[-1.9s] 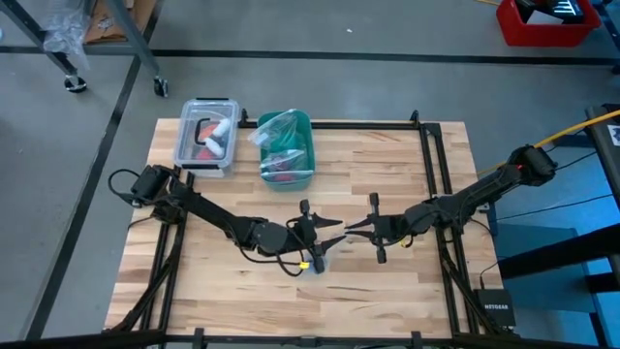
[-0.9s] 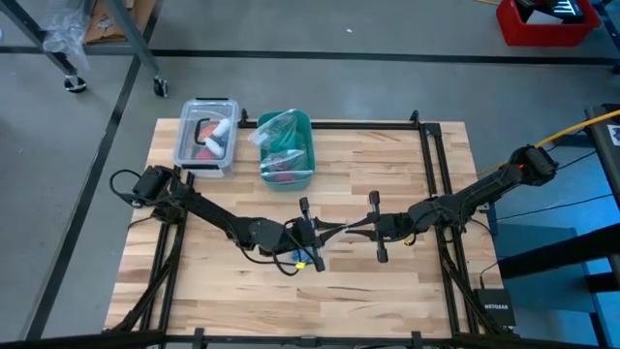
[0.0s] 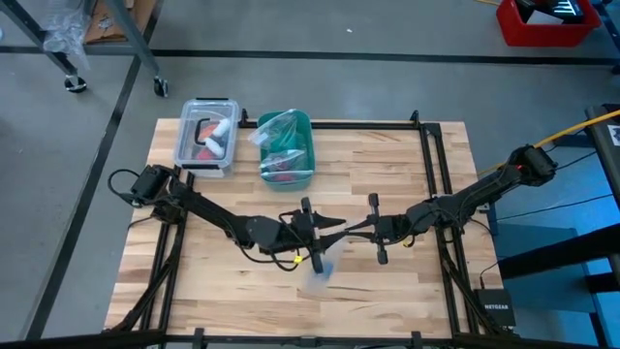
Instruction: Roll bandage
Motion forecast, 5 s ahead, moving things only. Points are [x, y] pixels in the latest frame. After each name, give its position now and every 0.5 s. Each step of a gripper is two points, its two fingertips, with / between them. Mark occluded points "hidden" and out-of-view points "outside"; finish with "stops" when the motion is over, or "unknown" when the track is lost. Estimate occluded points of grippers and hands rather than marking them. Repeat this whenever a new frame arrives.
clear bag with blue bandage: [325, 263] [319, 254] [321, 246] stops
robot's left gripper: [346, 223]/[348, 233] [346, 223]/[349, 235] [347, 224]/[348, 229] [347, 226]/[347, 227] [344, 220]/[344, 220] [343, 216]/[343, 216] [344, 220]/[345, 223] [344, 225]/[345, 232] [341, 226]/[342, 229] stops

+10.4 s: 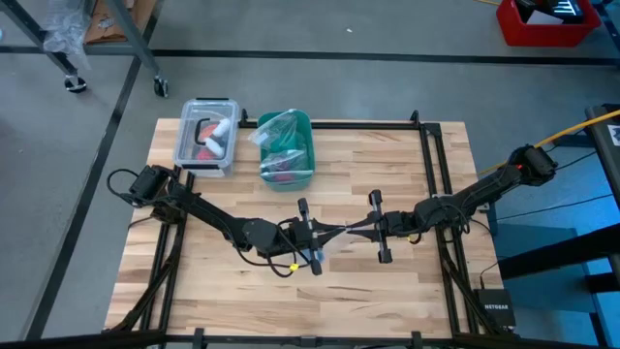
robot's right gripper: [346, 230]/[346, 228] [346, 231]/[346, 229] [346, 234]/[346, 231] [347, 233]/[346, 230] [346, 229]/[346, 227] [347, 232]/[346, 223] [346, 228]/[346, 225] [346, 229]/[345, 226] [346, 236]/[345, 233] [349, 243]/[348, 241] [351, 244]/[350, 241]

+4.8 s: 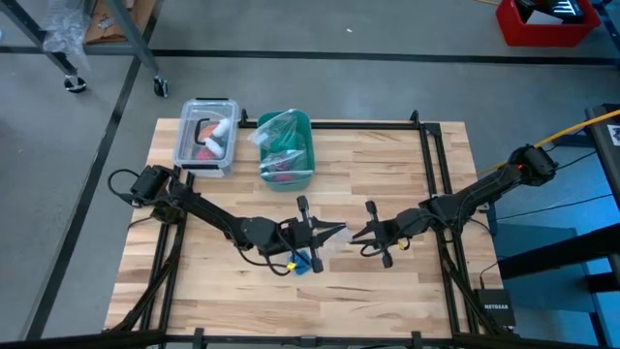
clear bag with blue bandage: [319, 248] [318, 247] [317, 246] [308, 200] [300, 144] [297, 121] [297, 122] [296, 133] [290, 141] stops
robot's left gripper: [345, 225]/[345, 225] [345, 225]/[345, 225] [344, 223]/[344, 223] [330, 176]/[330, 176] [320, 106]/[320, 106] [316, 83]/[316, 83] [324, 93]/[324, 93] [323, 124]/[323, 124] [309, 121]/[309, 121] [293, 125]/[294, 127] [289, 135]/[292, 142]
robot's right gripper: [351, 244]/[350, 241] [351, 244]/[349, 239] [352, 245]/[348, 227] [365, 220]/[364, 201] [363, 223]/[363, 204] stops

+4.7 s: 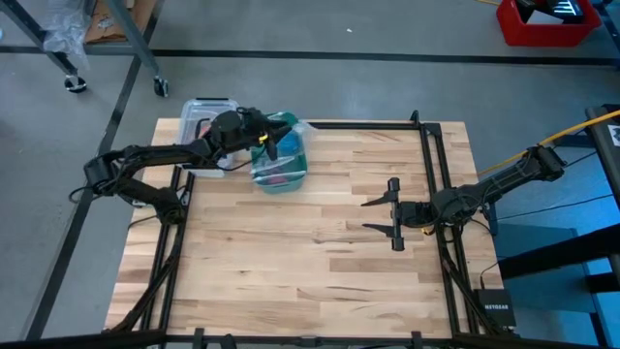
robot's left gripper: [289, 124]/[292, 128] [286, 145]/[289, 151] [268, 159]/[269, 160] [268, 153]/[269, 154] [272, 153]/[278, 158] [263, 138]/[268, 143] [246, 169]/[247, 176] [256, 202]/[254, 210] [255, 194]/[255, 203] [253, 195]/[254, 204] [251, 188]/[253, 196]
robot's right gripper: [362, 224]/[361, 206] [362, 224]/[361, 206] [362, 224]/[361, 206] [362, 223]/[361, 204] [362, 223]/[361, 204] [362, 222]/[362, 204] [388, 209]/[388, 191] [396, 205]/[397, 189] [385, 211]/[387, 195] stops

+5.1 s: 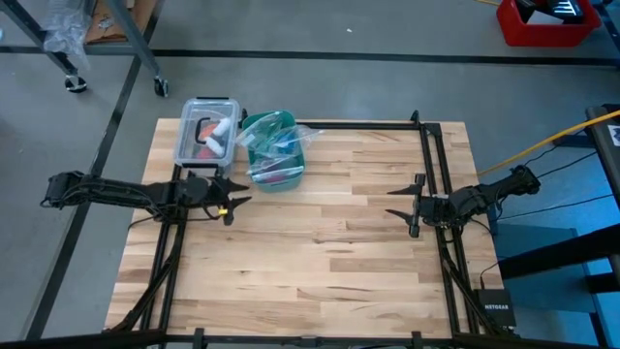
robot's left gripper: [250, 189]/[252, 197] [246, 192]/[248, 201] [245, 184]/[247, 193] [240, 178]/[241, 187] stops
robot's right gripper: [385, 210]/[387, 194] [385, 210]/[387, 194] [385, 210]/[387, 194] [385, 210]/[387, 194] [385, 210]/[387, 194] [384, 198]/[388, 183] [384, 188]/[390, 174] stops

